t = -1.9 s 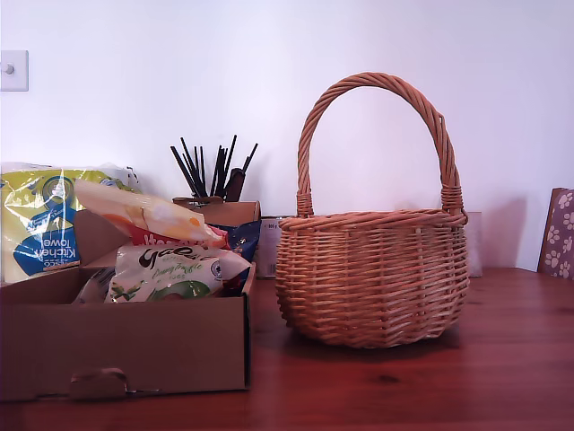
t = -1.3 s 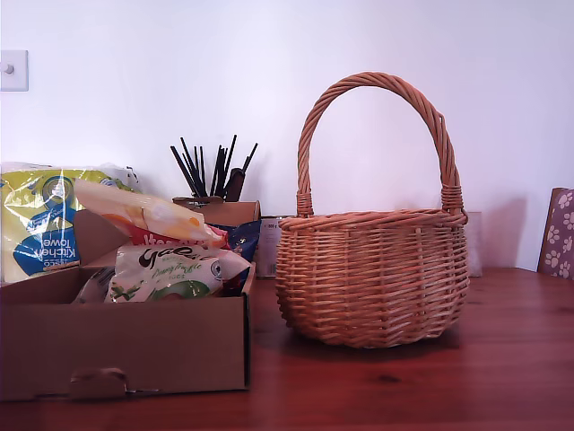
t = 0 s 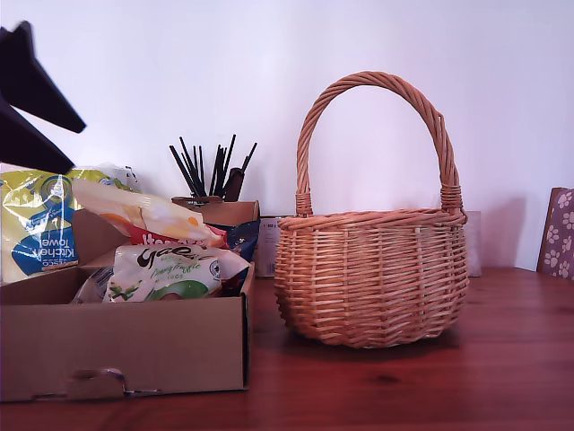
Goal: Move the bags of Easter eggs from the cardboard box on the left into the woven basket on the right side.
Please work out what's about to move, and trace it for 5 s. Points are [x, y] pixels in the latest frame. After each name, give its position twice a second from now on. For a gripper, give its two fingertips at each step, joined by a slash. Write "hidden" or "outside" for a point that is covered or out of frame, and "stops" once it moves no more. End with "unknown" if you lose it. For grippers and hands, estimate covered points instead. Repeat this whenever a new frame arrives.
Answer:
red and cream Maltesers bag: [161, 230] [161, 230] [174, 215] [189, 194] [261, 85] [347, 123] [377, 197] [384, 251] [387, 262] stops
left gripper: [71, 169]/[83, 128] [105, 249]/[126, 198] [152, 232]/[157, 192] [169, 197]/[172, 181] [238, 98]/[239, 89] [323, 136]/[321, 128] [352, 185]/[348, 173] [340, 185]/[329, 164] [244, 161]/[244, 152] [138, 174]/[143, 170] [116, 227]/[121, 221]

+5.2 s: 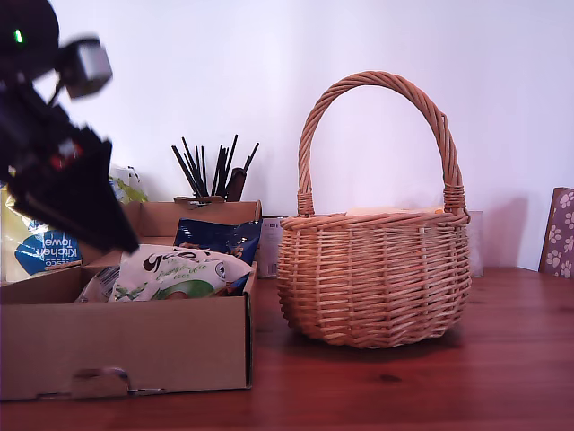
white and green Galaxy bag: [172, 289] [176, 287] [179, 284] [184, 271] [196, 216] [269, 175] [346, 156] [348, 189] [362, 185] [372, 184] [369, 204]
left gripper: [132, 251]/[137, 244] [152, 260]/[156, 253] [172, 269]/[174, 262] [190, 262]/[192, 255] [205, 194]/[207, 188] [277, 150]/[278, 144] [352, 128]/[352, 122] [360, 168]/[360, 162] [376, 166]/[376, 160] [394, 167]/[394, 161] [382, 173]/[390, 167]

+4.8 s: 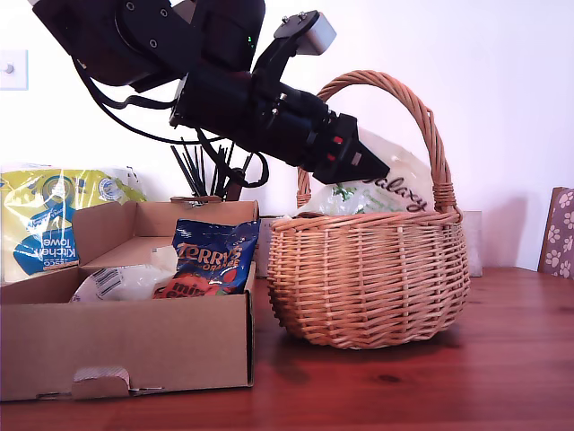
white and green Galaxy bag: [366, 193] [373, 221] [377, 226] stops
white bag with barcode: [125, 289] [125, 289] [129, 289] [131, 289] [133, 290] [137, 291] [143, 277] [132, 202] [245, 124] [335, 138] [364, 172]
left gripper: [387, 173]/[387, 167] [375, 173]/[394, 166] [261, 152]/[269, 146] [138, 192]/[142, 188] [126, 252]/[130, 246] [139, 304]/[143, 297] [144, 299]/[149, 293] [144, 215]/[148, 209] [257, 128]/[259, 122] [342, 137]/[343, 132] [361, 148]/[366, 142]

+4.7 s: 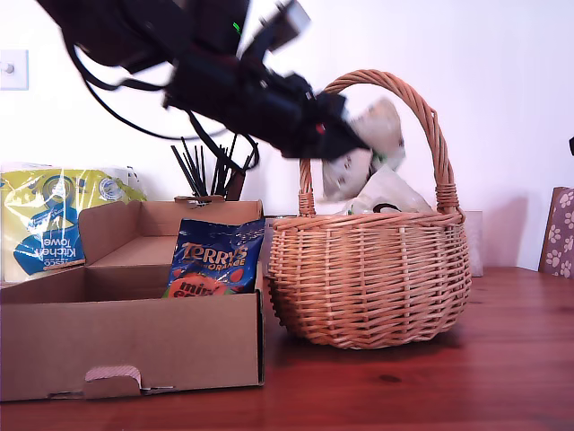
white and green Galaxy bag: [378, 226] [377, 227] [377, 228] [377, 228] [377, 228] [376, 228] [375, 228] [375, 228] [381, 228] [389, 229] [389, 229]
white bag with barcode: [363, 153] [364, 185] [365, 218] [365, 237] [365, 237] [364, 237] [363, 237] [363, 237] [366, 237] stops
blue Terry's mini eggs bag: [211, 274] [212, 274] [213, 274] [213, 274] [213, 274] [213, 274] [214, 274] [215, 274] [219, 275] [222, 268] [226, 228]
left gripper: [369, 150]/[370, 145] [357, 147]/[364, 140] [344, 144]/[359, 135] [302, 130]/[313, 122] [197, 174]/[201, 169] [151, 247]/[155, 240] [184, 270]/[188, 262] [207, 284]/[211, 276] [211, 290]/[214, 283] [207, 283]/[210, 277] [203, 240]/[206, 234]

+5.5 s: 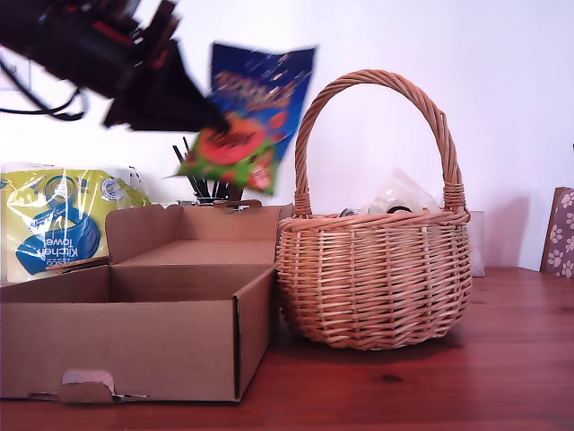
white and green Galaxy bag: [387, 229] [393, 231] [398, 233] [395, 233] [401, 236] stops
blue Terry's mini eggs bag: [248, 118] [302, 134] [355, 150] [348, 183] [370, 167] [354, 191] [347, 194] stops
left gripper: [227, 131]/[228, 124] [284, 153]/[284, 145] [341, 174]/[341, 167] [334, 207]/[335, 201] [356, 181]/[358, 175] [350, 213]/[353, 207] [316, 198]/[350, 193] [212, 173]/[231, 167] [108, 149]/[112, 141] outside outside

